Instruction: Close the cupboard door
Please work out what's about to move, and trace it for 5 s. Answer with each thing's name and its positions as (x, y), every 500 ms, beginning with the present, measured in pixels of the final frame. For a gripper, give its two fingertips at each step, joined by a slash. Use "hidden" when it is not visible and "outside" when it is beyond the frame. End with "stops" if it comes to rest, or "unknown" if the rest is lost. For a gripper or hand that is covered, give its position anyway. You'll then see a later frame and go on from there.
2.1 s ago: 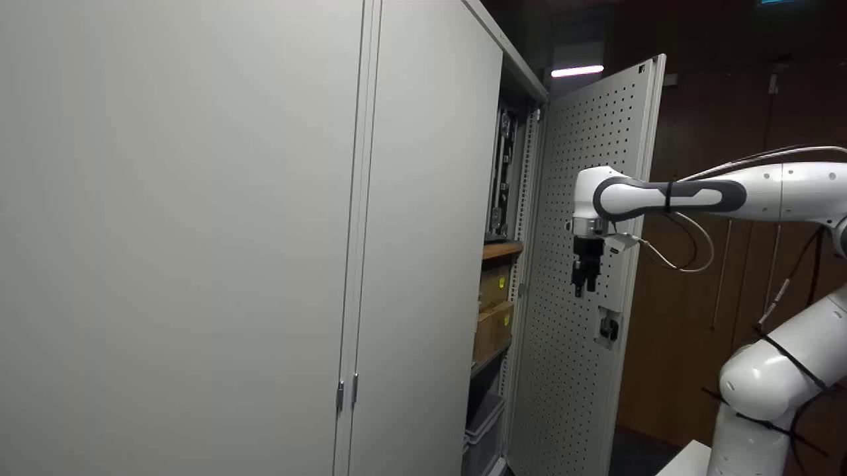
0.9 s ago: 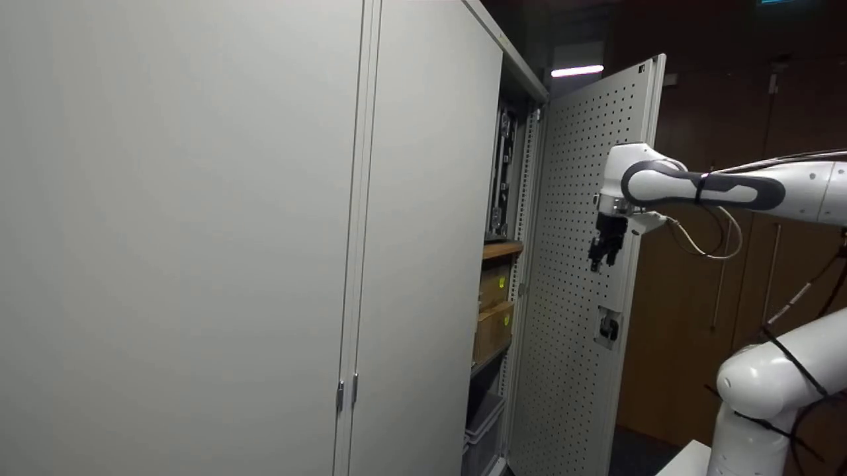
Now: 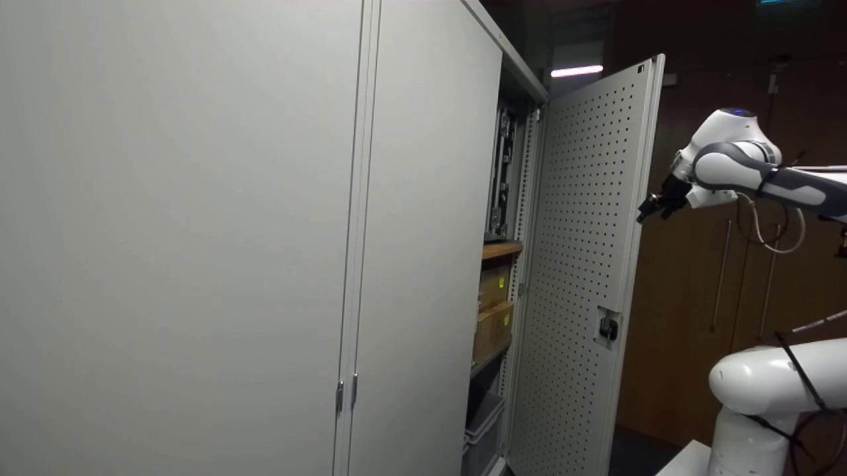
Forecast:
grey metal cupboard door: (580, 282) (580, 282) (580, 282) (580, 282) (580, 282) (578, 282) (572, 282) (563, 282) (556, 282) (550, 282) (545, 282)
gripper: (662, 218)/(640, 221) (679, 209)/(654, 212) (684, 204)/(659, 207) (674, 203)/(651, 207) (654, 195)/(634, 198) (638, 197)/(619, 200) (623, 195)/(606, 199) (604, 193)/(589, 198) (593, 192)/(579, 197) (583, 191)/(572, 196) (574, 191)/(568, 194)

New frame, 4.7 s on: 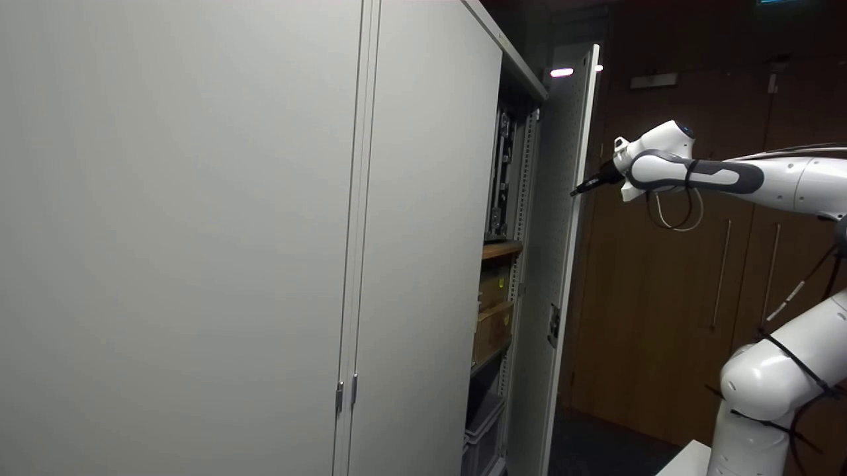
gripper: (579, 191)/(571, 195) (572, 191)/(567, 193) (557, 189)/(557, 189) (547, 190)/(547, 190) (538, 198)/(538, 199) (551, 208)/(551, 208) (585, 210)/(585, 210) (618, 211)/(617, 211) (610, 210)/(610, 210) (580, 211)/(580, 211) (565, 211)/(565, 211)

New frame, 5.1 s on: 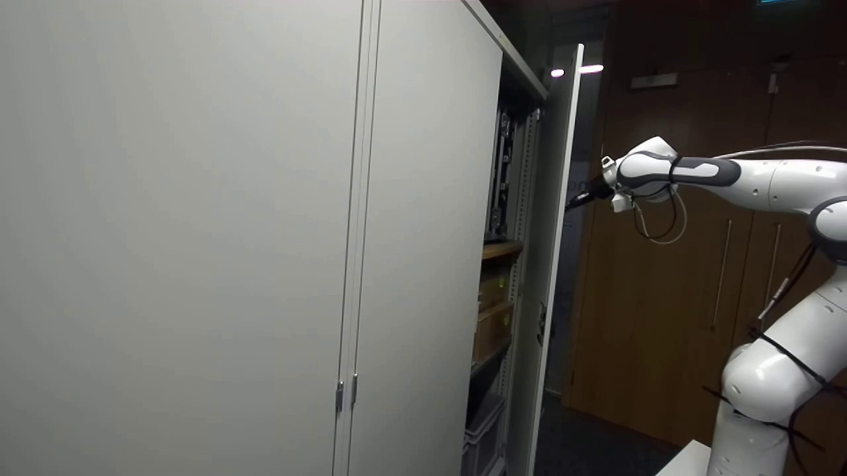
grey metal cupboard door: (541, 282) (534, 282) (526, 282) (521, 282) (517, 282) (514, 282) (510, 282) stops
gripper: (563, 211)/(563, 211) (551, 206)/(551, 206) (536, 203)/(536, 203) (525, 202)/(525, 202) (521, 205)/(521, 205) (518, 207)/(518, 207) (508, 211)/(508, 211) (499, 211)/(499, 211) (497, 216)/(497, 216) stops

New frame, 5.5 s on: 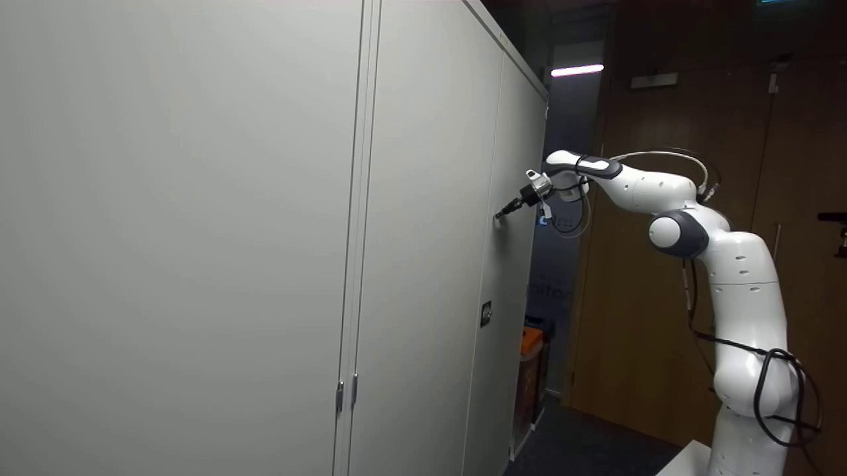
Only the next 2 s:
gripper: (496, 216)/(495, 218) (500, 217)/(499, 220) (514, 228)/(513, 233) (548, 242)/(546, 246) (579, 260)/(577, 262)

